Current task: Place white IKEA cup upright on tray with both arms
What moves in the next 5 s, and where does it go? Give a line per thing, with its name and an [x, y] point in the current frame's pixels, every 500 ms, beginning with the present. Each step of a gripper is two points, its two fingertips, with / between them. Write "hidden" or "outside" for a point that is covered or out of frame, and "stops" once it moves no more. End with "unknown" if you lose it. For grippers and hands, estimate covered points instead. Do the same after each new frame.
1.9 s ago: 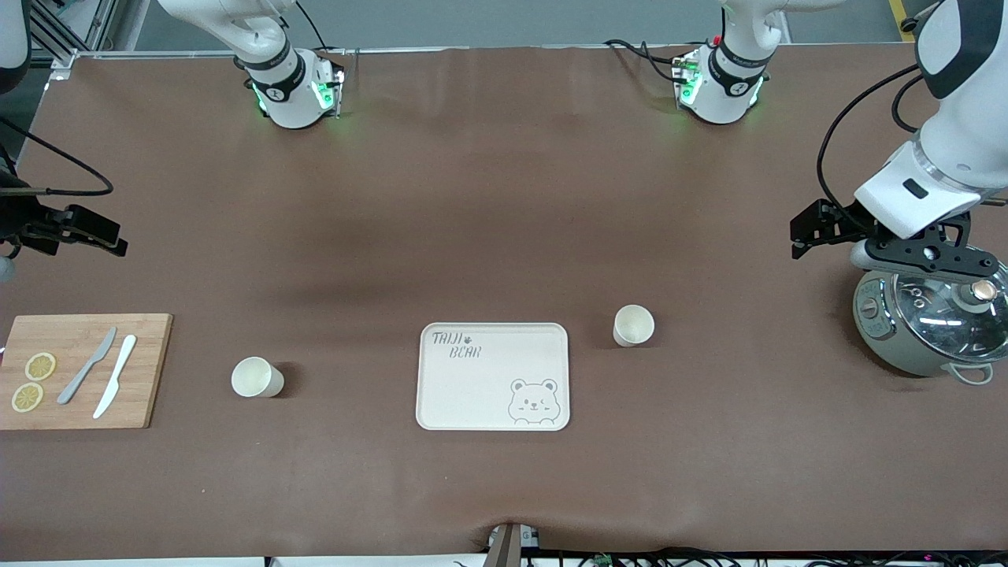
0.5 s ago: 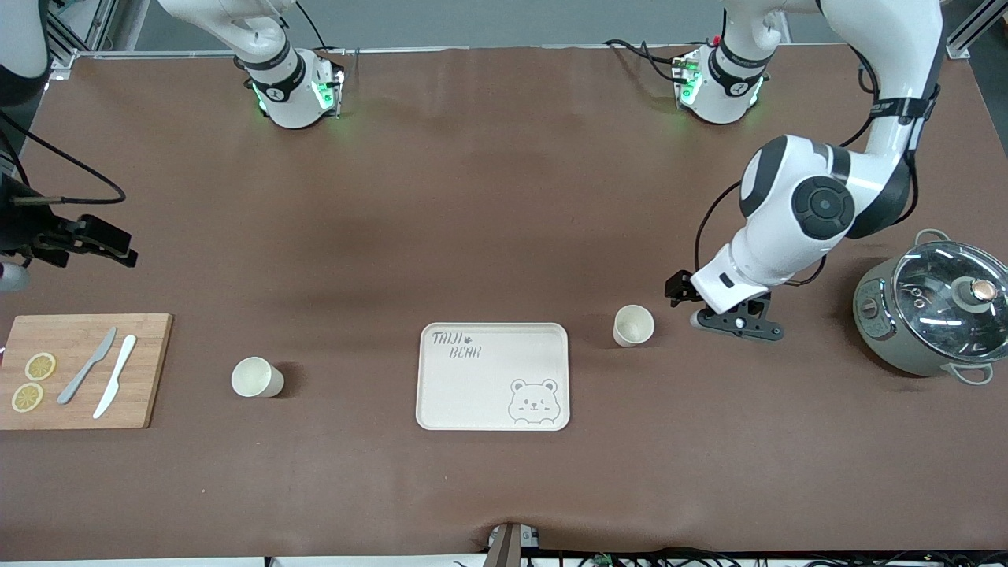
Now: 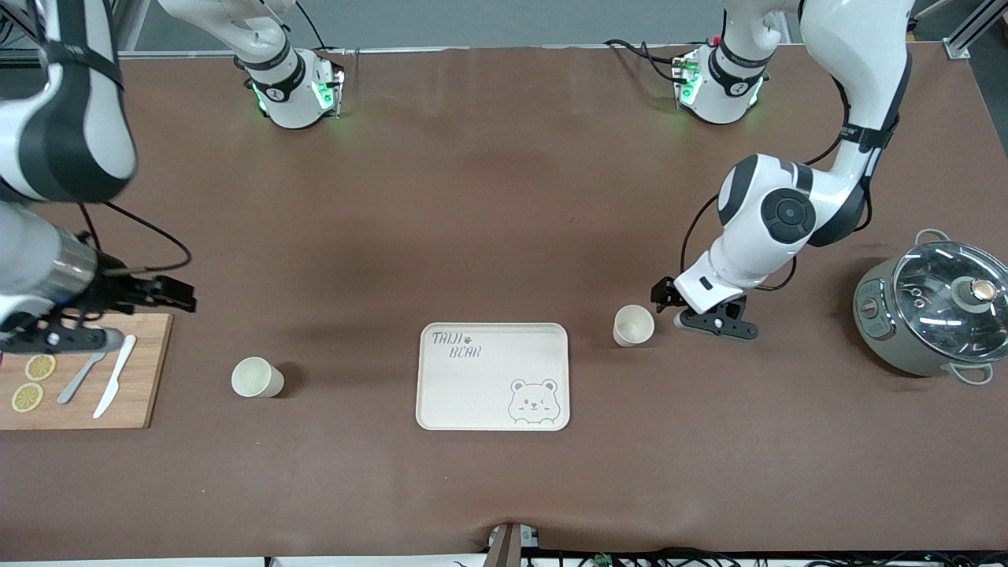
white cup: [257, 378] [257, 378] [257, 378] [257, 378] [257, 378] [262, 379] [283, 386] [327, 387] [379, 377] [418, 370] [437, 369]
white cup: [633, 326] [633, 326] [633, 326] [633, 326] [633, 326] [633, 327] [628, 341] [604, 342] [575, 346] [557, 350] [551, 355]
robot's left gripper: [659, 309]/[704, 319] [646, 309]/[689, 319] [641, 315]/[684, 325] [638, 327]/[680, 337] [629, 332]/[670, 342] [628, 339]/[651, 344] [638, 350]/[639, 350] [618, 348]/[620, 349] [577, 349]/[579, 349] [563, 356]/[565, 356] [562, 361]/[563, 361]
robot's right gripper: [138, 310]/[195, 308] [211, 351]/[259, 348] [236, 373]/[281, 371] [254, 378]/[297, 376] [264, 376]/[294, 375] [274, 378]/[276, 378] [290, 385]/[292, 385] [337, 383]/[339, 382] [393, 368]/[395, 367] [433, 365]/[435, 364] [441, 365]/[443, 364]

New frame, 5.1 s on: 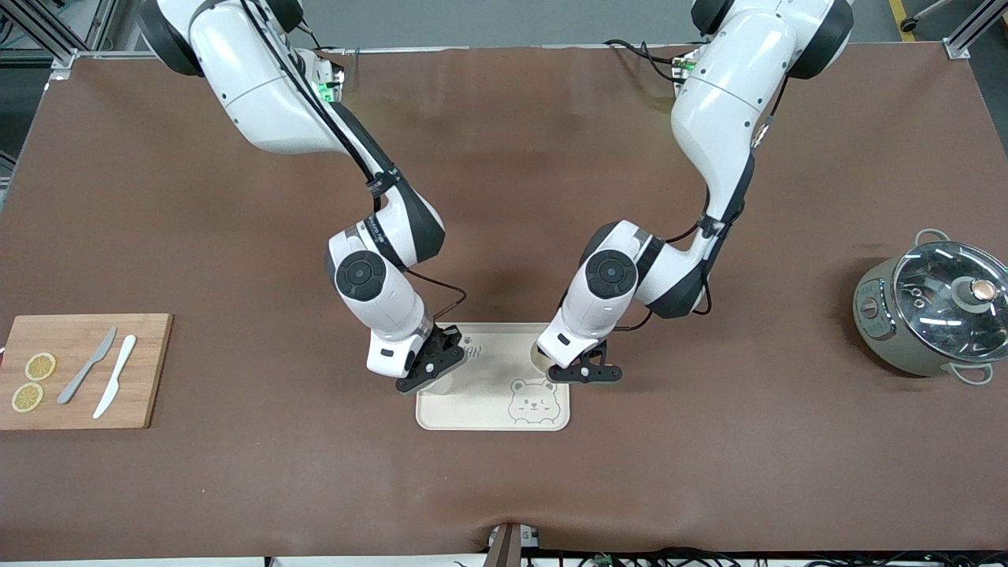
white cup: [550, 356] [540, 361] [534, 365] stops
robot's left gripper: [561, 361]/[563, 361] [553, 365]/[554, 365] [545, 370]/[547, 370] [542, 372]/[549, 371] [527, 371]/[565, 369] [535, 364]/[580, 359] [610, 347]/[663, 344] [733, 362]/[790, 362] [807, 338]/[868, 344] [819, 269]/[880, 277] [822, 212]/[887, 224]
robot's right gripper: [442, 365]/[444, 364] [448, 361]/[451, 359] [439, 365]/[462, 353] [429, 376]/[470, 356] [376, 396]/[422, 380] [268, 380]/[318, 373] [179, 365]/[233, 366] [106, 321]/[164, 321] [80, 254]/[139, 254] [72, 243]/[132, 242] [73, 241]/[133, 240]

